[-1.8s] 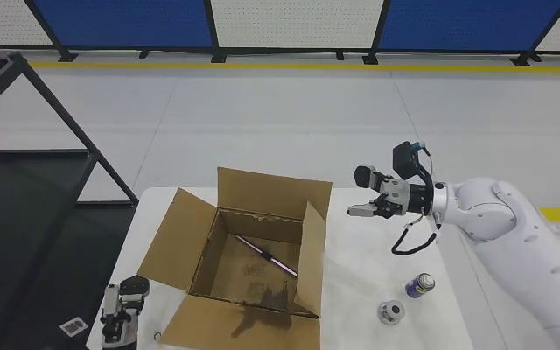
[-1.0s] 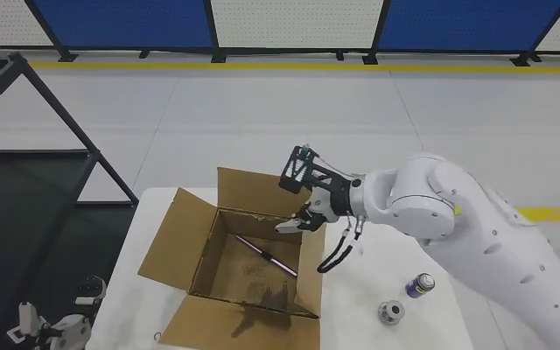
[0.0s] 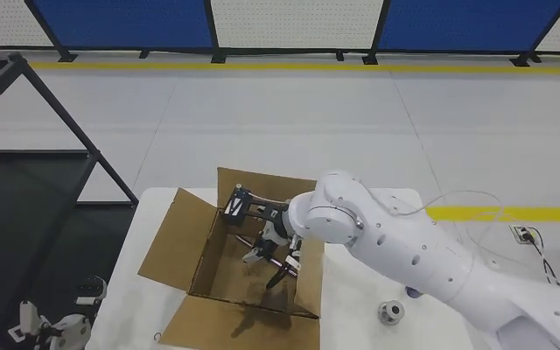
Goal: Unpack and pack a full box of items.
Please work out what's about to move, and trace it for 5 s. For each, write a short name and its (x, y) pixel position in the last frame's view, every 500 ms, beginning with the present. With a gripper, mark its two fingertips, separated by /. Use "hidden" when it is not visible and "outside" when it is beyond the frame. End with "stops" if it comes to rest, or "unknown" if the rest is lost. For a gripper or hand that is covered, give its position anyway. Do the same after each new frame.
cardboard box: (245, 264) (245, 264) (245, 264) (249, 265) (256, 267) (262, 269) (266, 268) (270, 268) (274, 268) stops
metal rod with black band: (267, 256) (267, 256) (267, 256) (269, 258) (273, 259) (279, 261) (282, 260) (285, 262) (289, 266) (291, 272) (287, 266)
robot's left gripper: (95, 277)/(20, 306) (125, 272)/(68, 286) (139, 267)/(90, 276) (141, 264)/(119, 267) (137, 267)/(137, 267) stops
robot's right gripper: (245, 264)/(266, 211) (235, 275)/(257, 226) (234, 279)/(260, 235) (241, 282)/(271, 243) (245, 282)/(274, 247) (260, 279)/(280, 255) (264, 275)/(284, 249) (271, 276)/(291, 251) (277, 277)/(288, 261) (285, 275)/(287, 271) (283, 266)/(283, 265)

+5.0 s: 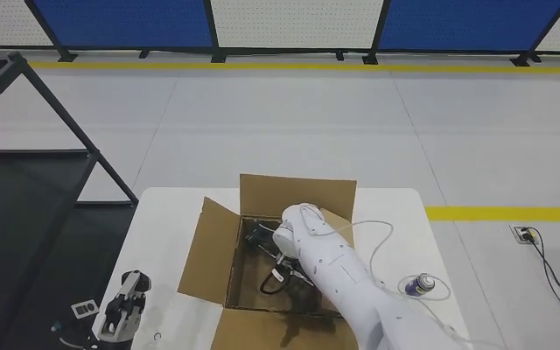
metal rod with black band: (287, 266) (282, 258) (278, 254) (277, 264) (276, 272) (277, 273) stops
robot's left gripper: (137, 269)/(134, 270) (156, 269)/(144, 271) (173, 291)/(134, 307) (176, 291)/(137, 309) (173, 292)/(133, 311) (167, 290)/(126, 309) (167, 287)/(126, 304) (164, 285)/(123, 301) (161, 283)/(119, 301) (159, 283)/(117, 302) (156, 283)/(113, 304)
robot's right gripper: (283, 266)/(283, 265) (277, 257)/(278, 256) (273, 248)/(273, 247) (287, 268)/(287, 267) (287, 271)/(288, 269) (278, 267)/(278, 266) (263, 275)/(280, 262) (267, 276)/(283, 265) (270, 277)/(282, 269) (271, 279)/(281, 272) (279, 276)/(281, 275)

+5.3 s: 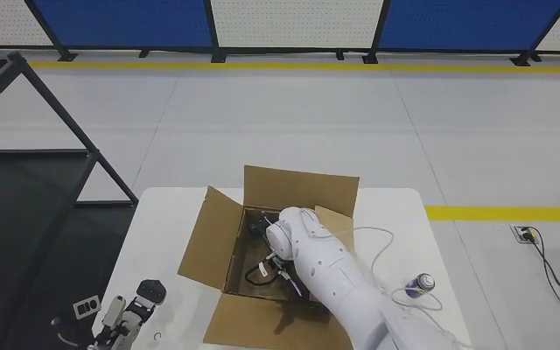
metal rod with black band: (282, 265) (283, 257) (282, 255) (280, 255) (276, 251) (265, 237) (261, 226) (268, 222) (302, 230) (352, 247) (397, 264)
robot's left gripper: (158, 281)/(115, 301) (164, 280)/(124, 298) (171, 279)/(132, 296) (176, 280)/(138, 296) stops
robot's right gripper: (279, 264)/(280, 263) (280, 256)/(281, 255) (276, 250)/(277, 249) (276, 254)/(277, 253) (274, 253)/(275, 252) (262, 239)/(264, 238) (260, 226)/(261, 224) (258, 223)/(259, 222) (303, 226)/(304, 225) (366, 250)/(368, 249) (388, 259)/(389, 259)

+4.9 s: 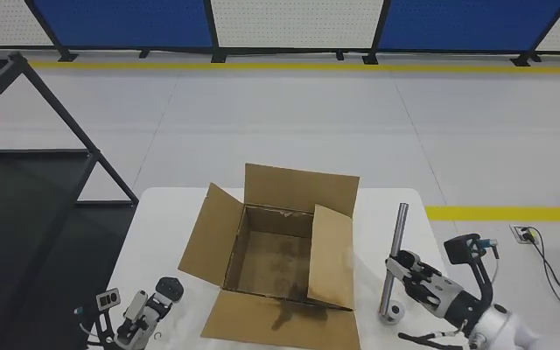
metal rod with black band: (393, 260) (414, 280) (436, 300) (447, 318) (441, 315) (439, 313) stops
robot's left gripper: (176, 280)/(138, 296) (176, 280)/(138, 296) (176, 280)/(138, 296) (176, 280)/(138, 296) (176, 280)/(138, 296) (176, 280)/(138, 296) (176, 280)/(138, 296) (176, 280)/(138, 296) (167, 288)/(131, 306) (175, 297)/(149, 312) (164, 289)/(143, 307)
robot's right gripper: (388, 259)/(389, 259) (409, 268)/(411, 268) (456, 301)/(458, 301) (445, 320)/(447, 320) (439, 316)/(440, 317) (437, 312)/(438, 312) (426, 307)/(446, 313) (434, 290)/(471, 301) (434, 261)/(476, 264) (441, 286)/(474, 277) (437, 286)/(467, 274)

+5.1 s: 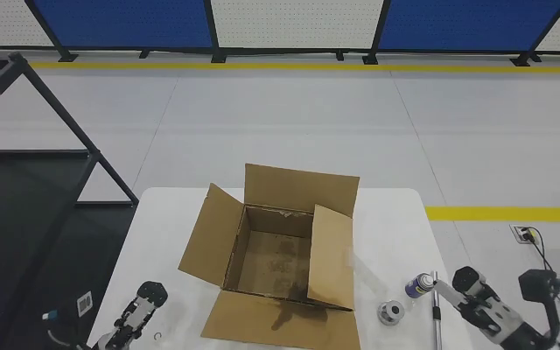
robot's left gripper: (158, 285)/(147, 304) (164, 277)/(165, 278) (160, 269)/(176, 279) (179, 257)/(199, 263) (188, 261)/(188, 261) (180, 268)/(181, 268) (180, 274)/(180, 274) (181, 275)/(181, 275) (179, 276)/(180, 276) (184, 273)/(184, 273) (179, 272)/(184, 273)
robot's right gripper: (434, 285)/(460, 272) (436, 276)/(437, 276) (433, 282)/(453, 269) (434, 296)/(463, 277) (409, 302)/(445, 281) (393, 308)/(432, 288) (375, 342)/(413, 301) outside/(392, 314) (339, 332)/(380, 296) (336, 312)/(378, 282) (340, 303)/(384, 277)

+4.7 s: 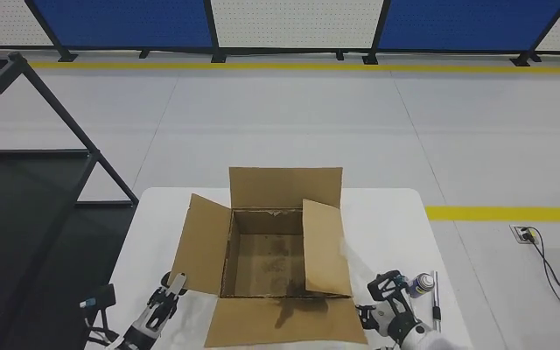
metal rod with black band: (437, 312) (437, 312) (437, 312) (437, 312) (437, 312) (437, 312) (437, 312) (437, 312) (442, 311) (453, 294) (455, 288)
robot's left gripper: (183, 273)/(183, 273) (171, 271)/(180, 274) (156, 268)/(161, 271) stops
robot's right gripper: (336, 305)/(379, 278) (348, 308)/(393, 281) (398, 310)/(445, 290) (432, 323)/(482, 310) (418, 321)/(470, 311) (415, 314)/(467, 310) (425, 309)/(459, 309) (426, 309)/(448, 309) (438, 308)/(440, 308) (453, 288)/(454, 288) (452, 280)/(453, 280)

